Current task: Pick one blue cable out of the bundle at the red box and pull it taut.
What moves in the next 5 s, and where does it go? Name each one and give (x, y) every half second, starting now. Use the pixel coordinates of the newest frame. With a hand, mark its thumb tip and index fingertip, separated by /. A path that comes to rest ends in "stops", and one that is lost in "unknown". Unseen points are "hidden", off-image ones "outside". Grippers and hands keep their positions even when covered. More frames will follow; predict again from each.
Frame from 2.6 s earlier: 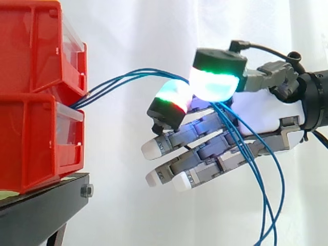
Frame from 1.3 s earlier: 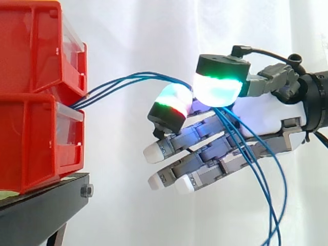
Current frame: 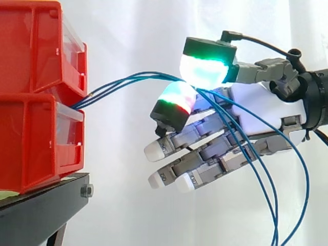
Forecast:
blue cable: (229, 101) (230, 100) (231, 98) (231, 96) (229, 97) (227, 95) (228, 90) (230, 95) (229, 97) (220, 79) (220, 83)
blue cable: (212, 101) (212, 99) (213, 98) (214, 99) (213, 98) (212, 96) (216, 96) (214, 97) (210, 93) (219, 86) (211, 87)
blue cable: (208, 100) (208, 99) (209, 98) (210, 98) (208, 98) (209, 96) (213, 96) (210, 96) (206, 91) (214, 84) (210, 88)
five-fingered robot hand: (199, 87)/(184, 84) (210, 97)/(184, 82) (217, 100)/(183, 81) (207, 85)/(179, 82) (198, 84)/(181, 81) (204, 86)/(180, 78) (203, 84)/(180, 78) (198, 81)/(181, 78) (211, 94)/(184, 74) (214, 86)/(183, 69) (197, 71)/(184, 70)

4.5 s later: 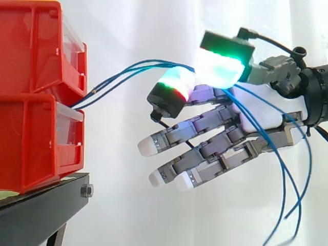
blue cable: (220, 79) (220, 83) (227, 86) (231, 98) (228, 119) (225, 126) (224, 122) (224, 119) (225, 119) (226, 119) (224, 122)
blue cable: (219, 86) (211, 87) (214, 89) (215, 100) (212, 118) (208, 122) (206, 116) (209, 113) (209, 114) (210, 115) (208, 117)
blue cable: (214, 84) (210, 88) (212, 90) (213, 100) (210, 117) (206, 121) (204, 115) (204, 112) (206, 113) (206, 113) (204, 115)
five-fingered robot hand: (214, 86)/(183, 69) (197, 71)/(184, 70) (201, 75)/(185, 74) (201, 86)/(188, 85) (206, 107)/(194, 109) (212, 119)/(197, 117) (216, 120)/(196, 112) (211, 107)/(194, 109) (204, 104)/(195, 110) (204, 107)/(196, 110) (213, 117)/(194, 111)

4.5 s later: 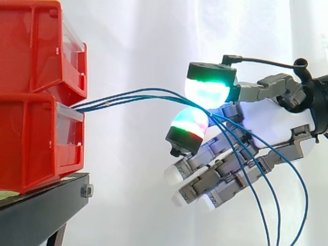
blue cable: (226, 119) (224, 122) (222, 125) (223, 127) (225, 127) (227, 127) (229, 124) (229, 128) (225, 133) (225, 139) (238, 137)
blue cable: (210, 115) (208, 117) (207, 120) (193, 123) (172, 125) (150, 128) (155, 127) (153, 132) (151, 136) stops
blue cable: (206, 113) (204, 115) (201, 117) (187, 122) (164, 129) (141, 136) (145, 137) stops
five-fingered robot hand: (204, 107)/(196, 110) (213, 117)/(194, 111) (222, 127)/(193, 112) (223, 125)/(192, 112) (219, 115)/(190, 112) (214, 106)/(189, 112) (209, 110)/(193, 111) (211, 113)/(194, 111) (214, 121)/(198, 120) (226, 134)/(210, 132) (241, 134)/(225, 130)

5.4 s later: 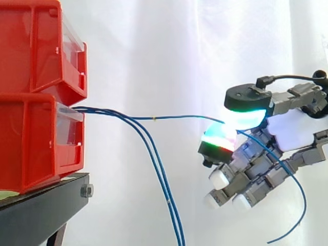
blue cable: (237, 131) (235, 127) (232, 124) stops
five-fingered robot hand: (242, 128)/(224, 125) (239, 124)/(222, 121) (237, 121)/(220, 117) stops

